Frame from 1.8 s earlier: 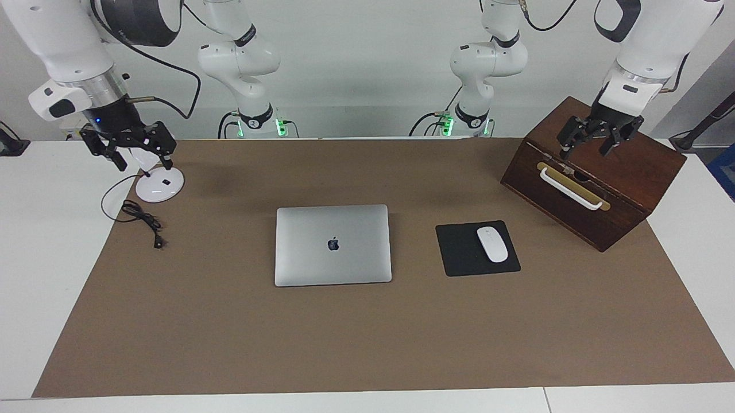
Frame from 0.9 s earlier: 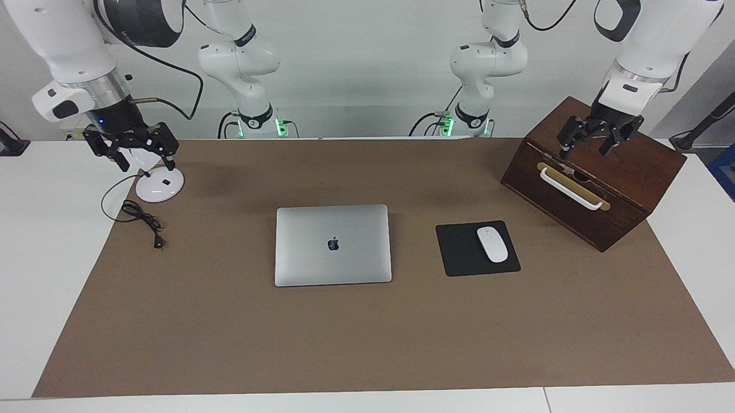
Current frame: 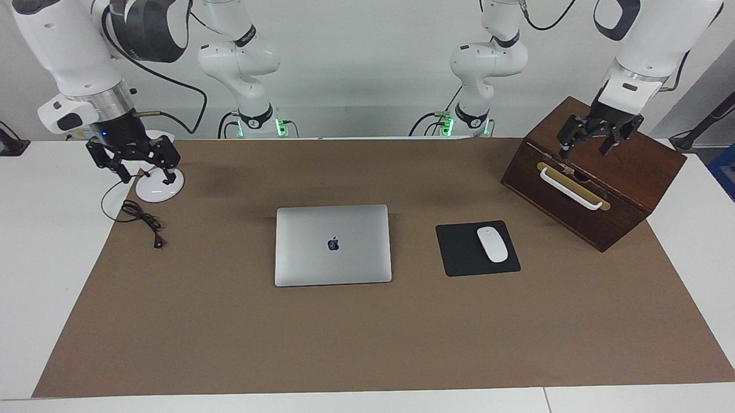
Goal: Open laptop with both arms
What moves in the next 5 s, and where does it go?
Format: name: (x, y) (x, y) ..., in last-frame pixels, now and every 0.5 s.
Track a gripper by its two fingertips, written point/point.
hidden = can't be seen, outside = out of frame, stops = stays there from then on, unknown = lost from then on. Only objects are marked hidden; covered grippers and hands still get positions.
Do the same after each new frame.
robot's left gripper: (568, 154)/(605, 150) (573, 156)/(596, 154) (581, 157)/(581, 157) (558, 171)/(558, 171) (518, 181)/(518, 181) (484, 186)/(484, 186) (456, 188)/(456, 188) (430, 195)/(430, 195) (414, 201)/(414, 202) (404, 202)/(404, 202) (399, 208)/(400, 208)
robot's right gripper: (129, 180)/(171, 179) (142, 194)/(180, 195) (177, 200)/(206, 204) (206, 206)/(225, 210) (234, 207)/(250, 210) (254, 198)/(272, 196) (268, 189)/(285, 183) (292, 178)/(297, 175) (306, 175)/(309, 176) (314, 181)/(319, 185) (318, 188)/(324, 193)

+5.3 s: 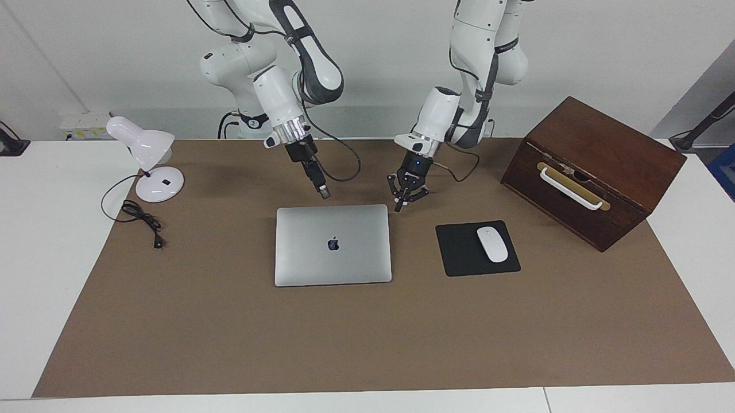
robot's left gripper: (396, 213)/(397, 213) (391, 220)/(392, 221) (389, 227)/(389, 227) stops
robot's right gripper: (321, 192)/(327, 198) (323, 198)/(329, 205) (323, 204)/(329, 211) (319, 210)/(325, 217) (317, 213)/(323, 220) (321, 214)/(327, 221) (327, 220)/(333, 226) (318, 232)/(324, 236) (307, 245)/(312, 247) (296, 251)/(299, 254) (290, 255)/(292, 258)

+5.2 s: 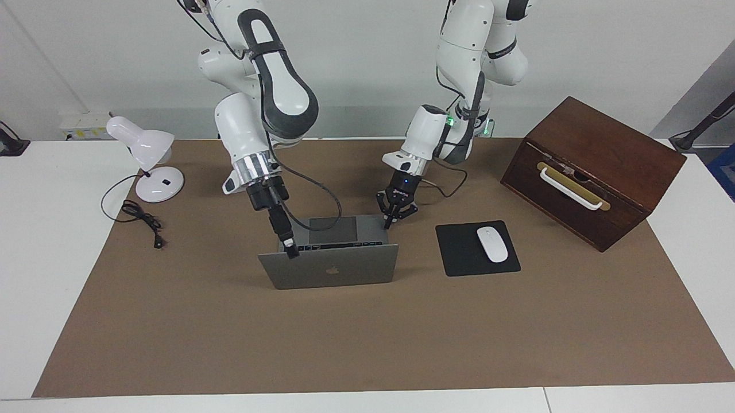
robot's left gripper: (386, 229)/(387, 229) (386, 229)/(386, 229) (386, 229)/(386, 229) (386, 229)/(386, 229) (386, 229)/(386, 229) (381, 227)/(381, 227) (382, 225)/(383, 225) (398, 215)/(399, 215) (436, 189)/(436, 189) (494, 167)/(494, 167) (544, 158)/(560, 161)
robot's right gripper: (292, 255)/(294, 257) (297, 255)/(301, 256) (298, 257)/(311, 255) (301, 258)/(322, 254) (300, 254)/(323, 249) (281, 242)/(308, 237) (244, 209)/(277, 207) (190, 169)/(227, 171) (136, 166)/(179, 169) (130, 169)/(173, 171) (142, 170)/(184, 173)

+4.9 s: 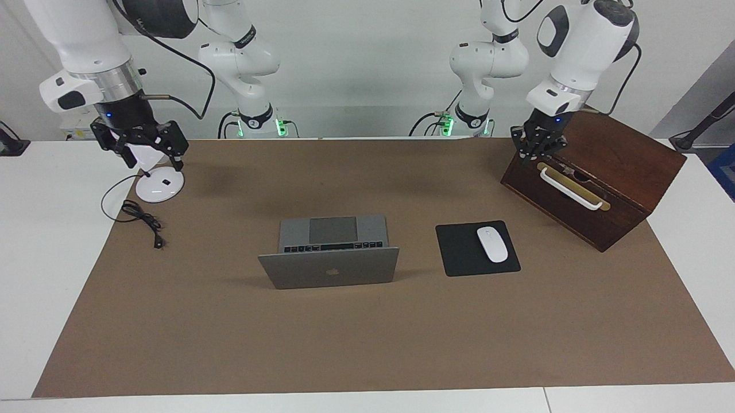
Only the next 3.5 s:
robot's left gripper: (541, 160)/(553, 162) (560, 150)/(595, 153) (572, 145)/(608, 146) (580, 146)/(617, 146) (576, 150)/(612, 150) (578, 150)/(614, 149) (584, 150)/(621, 148) (584, 151)/(621, 148)

